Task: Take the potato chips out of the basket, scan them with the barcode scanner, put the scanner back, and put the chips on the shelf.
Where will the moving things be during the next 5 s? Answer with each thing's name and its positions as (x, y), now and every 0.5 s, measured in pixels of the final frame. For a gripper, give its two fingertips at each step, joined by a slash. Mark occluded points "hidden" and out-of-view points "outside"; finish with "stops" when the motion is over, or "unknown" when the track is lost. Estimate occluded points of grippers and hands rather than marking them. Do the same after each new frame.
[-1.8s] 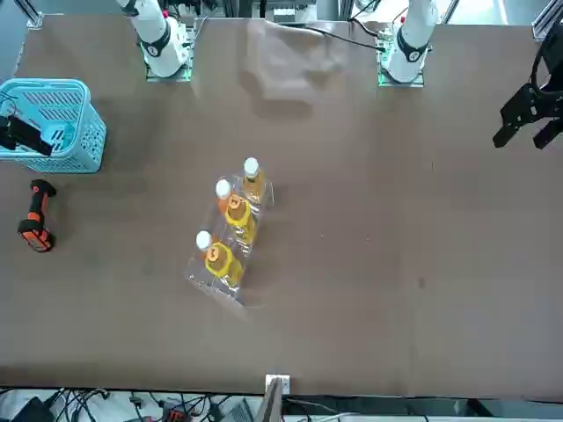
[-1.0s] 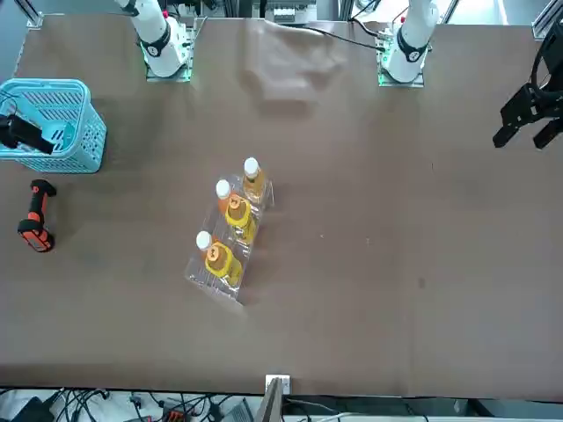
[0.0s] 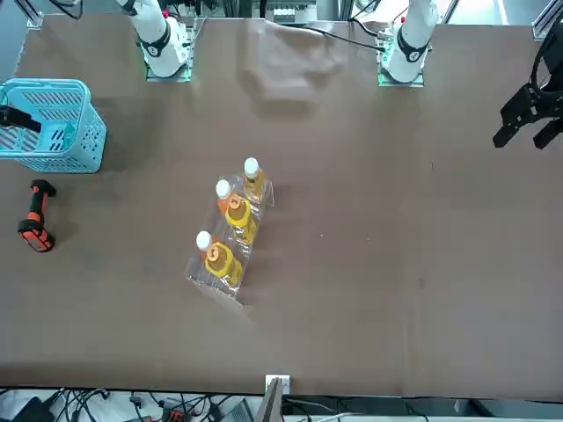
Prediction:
left gripper: (38, 131)/(40, 125) (35, 120)/(49, 118) (32, 117)/(56, 116) (38, 118)/(64, 118) (42, 124)/(68, 124) (46, 128)/(71, 128) (48, 128)/(72, 128) (49, 126)/(73, 126) (34, 138)/(60, 137) (36, 139)/(61, 137) (41, 140)/(65, 138)

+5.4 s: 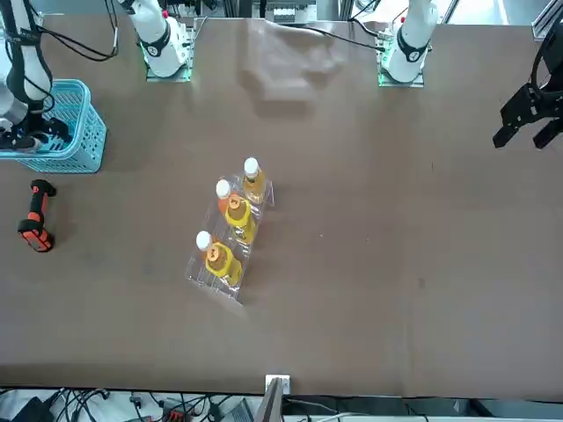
left gripper: (48, 142)/(69, 139) (51, 141)/(71, 138) (55, 139)/(73, 135) (57, 139)/(74, 134) (59, 140)/(74, 134) (60, 140)/(74, 134) (61, 139)/(74, 134) stops

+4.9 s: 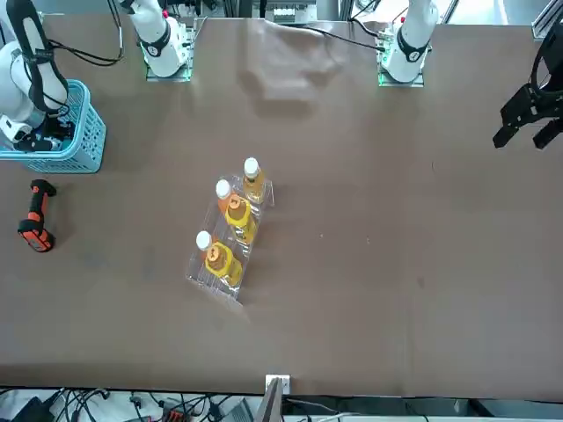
teal potato chip packet: (68, 136) (67, 138) (65, 140) (65, 138) (61, 136) (52, 135) (46, 133) (49, 140) (75, 160) (110, 183) (131, 196)
left gripper: (64, 138)/(72, 135) (64, 140)/(72, 137) (63, 140)/(72, 137) (63, 136)/(73, 134) (59, 132)/(71, 131) (48, 127)/(64, 128) (42, 124)/(57, 123) (44, 130)/(59, 129) (71, 150)/(86, 150) (106, 174)/(119, 175) (128, 188)/(140, 190)

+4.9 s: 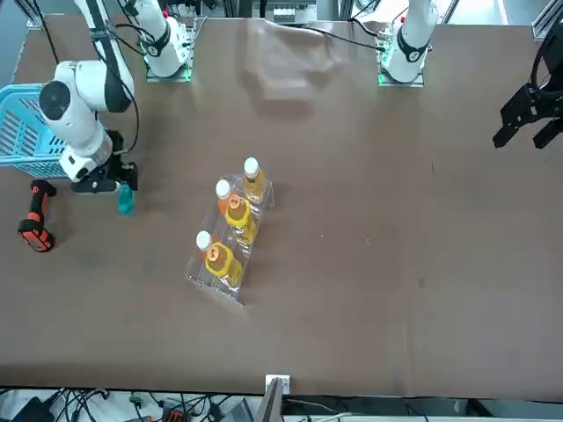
teal potato chip packet: (127, 194) (141, 200) (147, 204) stops
left gripper: (123, 186)/(135, 188) (139, 193)/(150, 196) (145, 199)/(157, 201) (142, 200)/(159, 202) (132, 201)/(150, 203) (94, 201)/(116, 203) (48, 196)/(70, 196) (37, 197)/(53, 193) (40, 203)/(55, 192) (43, 208)/(55, 193) (44, 210)/(55, 194)

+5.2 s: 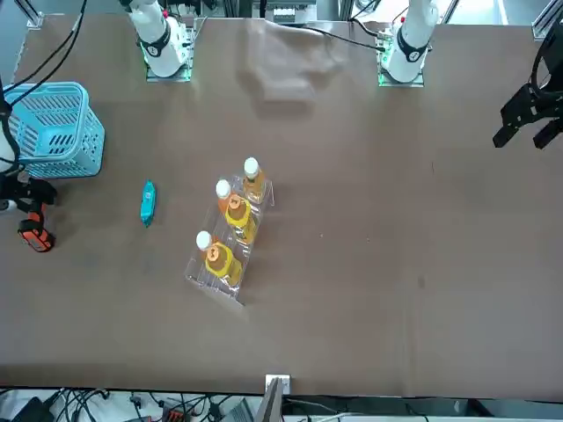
orange and black barcode scanner: (37, 218) (37, 218) (37, 218) (37, 218) (37, 218) (39, 218) (38, 220) (26, 223) (29, 224) (59, 211) (98, 188)
left gripper: (45, 210)/(55, 194) (47, 211)/(54, 196) (48, 209)/(53, 197) (50, 208)/(52, 198) (50, 207)/(52, 199) (50, 207)/(51, 200) (49, 208)/(50, 200) (37, 211)/(38, 203) (42, 211)/(42, 201) (72, 199)/(72, 189) (111, 180)/(111, 170)

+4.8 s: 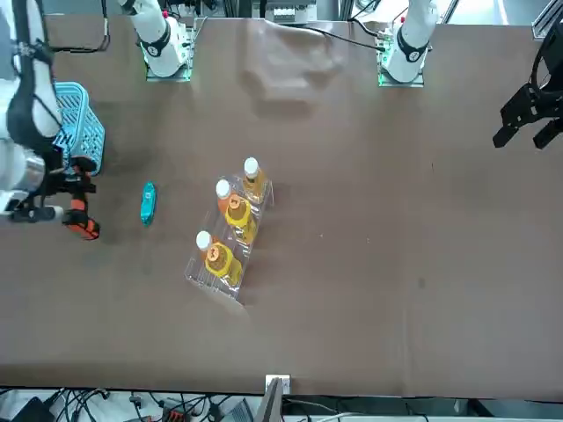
orange and black barcode scanner: (81, 200) (116, 176) (142, 170) (147, 168) (148, 166) (149, 166) (149, 166) (128, 174) (99, 185) (58, 203) (33, 218)
left gripper: (94, 190)/(93, 180) (128, 170)/(128, 159) (155, 163)/(155, 154) (160, 162)/(160, 154) (162, 161)/(162, 153) (163, 161)/(163, 153) (162, 162)/(162, 154) (141, 167)/(141, 159) (114, 175)/(114, 165) (72, 191)/(71, 182) (45, 206)/(44, 197)

